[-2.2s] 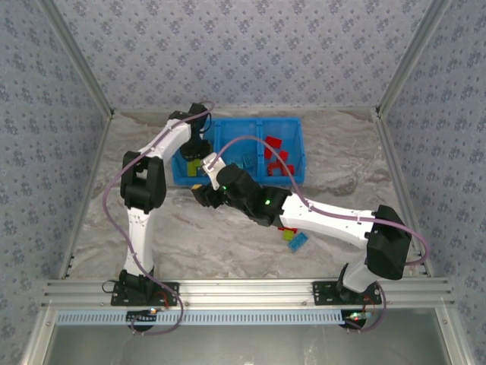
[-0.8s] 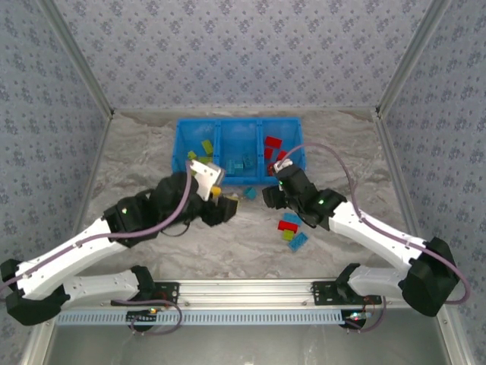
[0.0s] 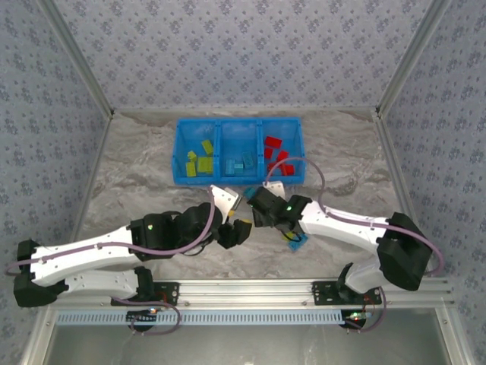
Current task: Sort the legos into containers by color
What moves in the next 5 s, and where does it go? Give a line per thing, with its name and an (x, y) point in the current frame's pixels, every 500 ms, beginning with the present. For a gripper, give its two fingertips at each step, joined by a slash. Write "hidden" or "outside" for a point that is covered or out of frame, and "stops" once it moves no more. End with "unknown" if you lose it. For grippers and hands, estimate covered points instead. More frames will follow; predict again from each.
small teal square brick: (249, 193) (249, 193) hidden hidden hidden hidden hidden (229, 151) stops
robot's left gripper: (233, 213)/(249, 223) (229, 215)/(247, 226) (220, 213)/(240, 222) (217, 209)/(238, 218) (207, 178)/(229, 183) (212, 172)/(233, 177) (212, 179)/(233, 184) (236, 198)/(255, 205) (263, 220)/(284, 226) (275, 218)/(302, 226) (278, 212)/(304, 219)
robot's right gripper: (261, 214)/(285, 211) (249, 200)/(265, 192) (242, 197)/(254, 191) (238, 188)/(246, 184) (234, 151)/(243, 149) (229, 152)/(241, 149) (229, 142)/(241, 139) (276, 159)/(292, 158) (305, 208)/(327, 206) (312, 223)/(331, 220) (310, 224)/(327, 219)

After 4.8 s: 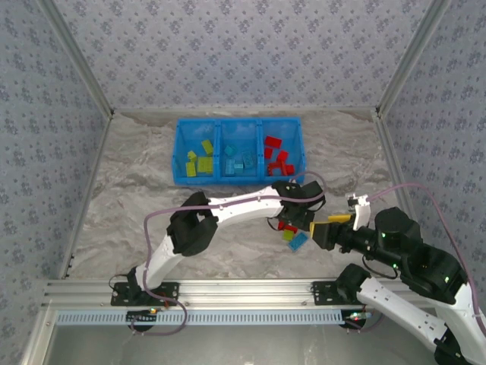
robot's left gripper: (276, 214)/(302, 222) (280, 214)/(304, 221) (285, 215)/(300, 219) (276, 202)/(292, 207) (235, 168)/(252, 168) (228, 138)/(244, 137) (235, 138)/(249, 138) (232, 143)/(246, 141) (232, 144)/(250, 142) (232, 124)/(253, 122) (226, 140)/(242, 139)
robot's right gripper: (310, 224)/(327, 219) (309, 224)/(326, 218) (308, 225)/(325, 219) (308, 224)/(324, 218) (264, 216)/(281, 201) (243, 191)/(262, 178) (237, 176)/(258, 166) (228, 175)/(249, 167) (232, 178)/(253, 170) (264, 188)/(284, 184) (287, 196)/(305, 194)

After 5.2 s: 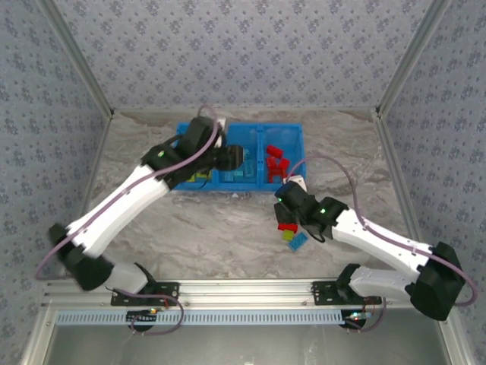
red rectangular brick: (288, 227) (288, 227) (288, 227) (288, 227) (288, 226) (287, 226) (287, 221) (284, 174) (283, 157) (287, 158) (290, 152)
robot's left gripper: (220, 153)/(238, 154) (220, 212)/(235, 217) (224, 213)/(239, 218) (229, 212)/(244, 217) (240, 231)/(253, 238) (246, 242)/(259, 250) (248, 241)/(261, 248) (254, 217)/(269, 223) (258, 202)/(272, 207) (261, 200)/(275, 206) (261, 206)/(276, 211)
robot's right gripper: (282, 209)/(302, 204) (280, 223)/(299, 213) (276, 224)/(293, 214) (275, 224)/(294, 214) (280, 229)/(294, 221) (280, 225)/(290, 219) (283, 215)/(288, 212) (285, 164)/(291, 163) (286, 148)/(291, 146) (284, 148)/(294, 146) (289, 137)/(301, 136)

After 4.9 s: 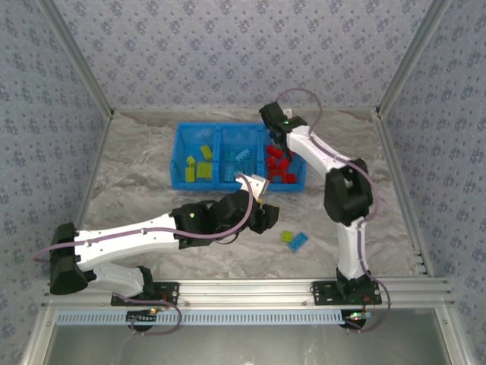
robot's left gripper: (261, 203)/(275, 208) (258, 231)/(276, 228) (274, 251)/(285, 237) (280, 245)/(290, 230) (283, 241)/(291, 228) (284, 240)/(290, 231) (280, 227)/(284, 222) (214, 175)/(220, 169) (183, 150)/(190, 148) (196, 140)/(202, 138) (188, 142)/(194, 141)
robot's right gripper: (286, 140)/(297, 138) (307, 182)/(322, 183) (305, 210)/(320, 209) (311, 219)/(325, 218) (312, 222)/(326, 221) (312, 222)/(326, 221) (311, 221)/(325, 220) (260, 222)/(271, 213) (202, 200)/(214, 189) (195, 188)/(211, 177) (211, 189)/(228, 179)

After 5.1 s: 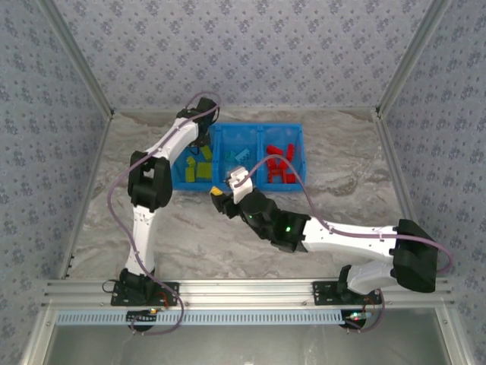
robot's left gripper: (188, 143)/(194, 142) (187, 144)/(196, 144) (185, 142)/(196, 141) (217, 160)/(232, 164) (235, 223)/(248, 235) (238, 231)/(251, 242) (237, 230)/(250, 240) (205, 201)/(221, 207) (203, 191)/(220, 196) (210, 193)/(227, 198) (210, 196)/(227, 201)
robot's right gripper: (215, 188)/(232, 178) (216, 188)/(234, 179) (215, 190)/(232, 181) (286, 213)/(300, 217) (297, 229)/(313, 238) (295, 236)/(307, 245) (295, 236)/(302, 241) (248, 176)/(257, 178) (237, 147)/(244, 148) (238, 141)/(244, 144) (233, 135)/(243, 142)

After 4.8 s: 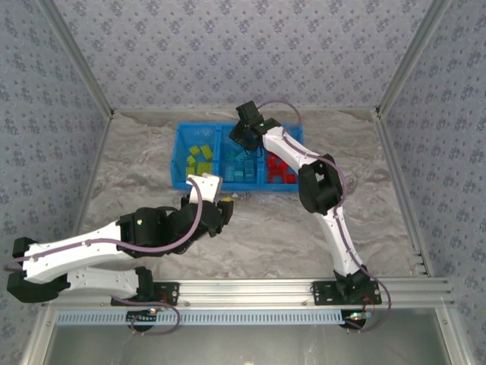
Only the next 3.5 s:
robot's left gripper: (211, 195)/(228, 200) (209, 196)/(225, 201) (189, 187)/(206, 188) (160, 185)/(187, 177) (125, 199)/(154, 190) (130, 194)/(156, 188) (132, 186)/(157, 181) (131, 178)/(156, 173)
robot's right gripper: (235, 136)/(243, 142) (233, 134)/(243, 141) (245, 128)/(258, 132) (301, 187)/(332, 187) (334, 196)/(365, 202) (335, 185)/(362, 192) (327, 178)/(353, 181) (328, 174)/(354, 178)

